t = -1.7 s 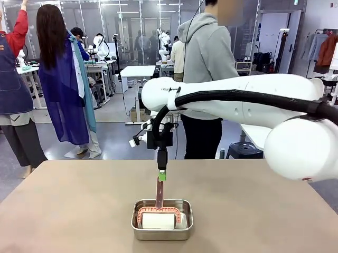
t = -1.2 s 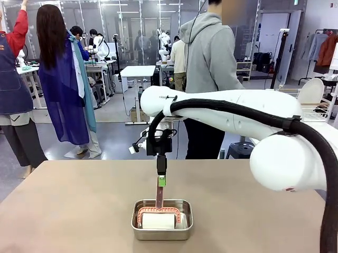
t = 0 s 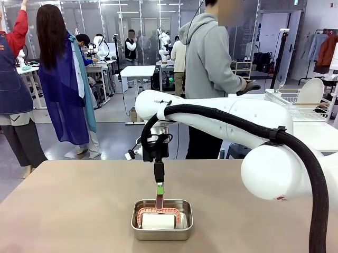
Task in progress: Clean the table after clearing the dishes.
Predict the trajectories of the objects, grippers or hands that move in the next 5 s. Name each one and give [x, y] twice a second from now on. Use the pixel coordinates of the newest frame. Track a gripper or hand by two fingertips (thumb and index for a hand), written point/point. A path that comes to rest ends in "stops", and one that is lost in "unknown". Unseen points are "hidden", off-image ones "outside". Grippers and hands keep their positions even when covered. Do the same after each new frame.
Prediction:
pink lint roller: [159, 210] [159, 203] [159, 195] [188, 177] [206, 169] [207, 176] [209, 183] [209, 188] [215, 191] [242, 189] [269, 187]
dark gray cloth: [249, 88] [251, 85] [253, 82] hidden hidden hidden hidden hidden [241, 91] [244, 89] [246, 87]
human hand on the left: [250, 82]/[248, 87] [250, 80]/[250, 85] [251, 79]/[252, 82] outside outside outside outside outside [252, 101]/[251, 106] [250, 93]/[250, 97] [248, 84]/[248, 87]
robot's right gripper: [161, 193]/[160, 194] [161, 194]/[160, 194] [160, 180]/[159, 181] [186, 147]/[184, 148] [226, 159]/[222, 159] [234, 162]/[229, 161] [228, 169]/[224, 168] [221, 178]/[217, 175] [226, 186]/[222, 183] [255, 182]/[251, 179] [283, 176]/[278, 175]

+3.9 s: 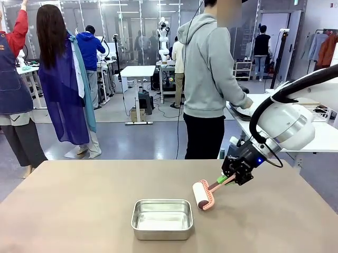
pink lint roller: [210, 192] [237, 190] [264, 187] [287, 184] [294, 176] [298, 172] [296, 173] [296, 172] [280, 165] [222, 170] [176, 184]
dark gray cloth: [241, 91] [243, 89] [246, 88] [247, 87] [246, 88] [243, 88] [237, 88] [232, 89] [230, 89] hidden hidden
human hand on the left: [253, 103]/[251, 108] [251, 94]/[250, 99] [248, 86]/[249, 89] [246, 79]/[247, 82] [245, 81]/[246, 84] [251, 80]/[251, 83] [267, 76]/[267, 81] [272, 78]/[271, 82] [265, 95]/[263, 100] outside outside
robot's right gripper: [223, 186]/[219, 183] [249, 183]/[245, 180] [279, 177]/[274, 175] [300, 172]/[294, 172] [304, 160]/[297, 159] [308, 160]/[301, 160] [307, 159]/[300, 159] [307, 159]/[300, 159] [298, 153]/[291, 153] [223, 149]/[219, 153] [173, 169]/[173, 175]

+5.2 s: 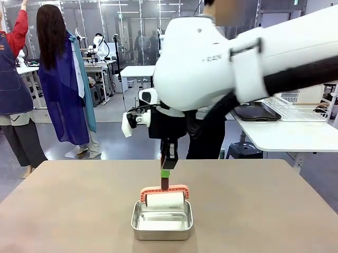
pink lint roller: [165, 188] [163, 191] [160, 194] [160, 197] [160, 200] stops
robot's right gripper: [164, 171]/[165, 176] [157, 173]/[158, 177] [160, 176]/[159, 180] [160, 187]/[159, 191] [162, 177]/[158, 190] [162, 174]/[158, 187] [162, 169]/[158, 184] [163, 171]/[158, 185] [163, 171]/[158, 185] [162, 171]/[157, 184] [188, 140]/[176, 137]

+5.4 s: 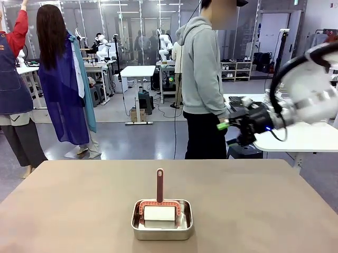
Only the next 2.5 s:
human hand on the left: [226, 122]/[222, 126] [225, 123]/[221, 127] [201, 128]/[196, 132] [152, 139]/[149, 143] [140, 141]/[138, 144] [144, 150]/[142, 154]
human hand on the right: outside outside outside [199, 138]/[202, 141] [193, 144]/[195, 147] [201, 154]/[204, 158]
robot's right gripper: [225, 144]/[217, 129] [257, 153]/[255, 133] [312, 147]/[310, 127] outside stops

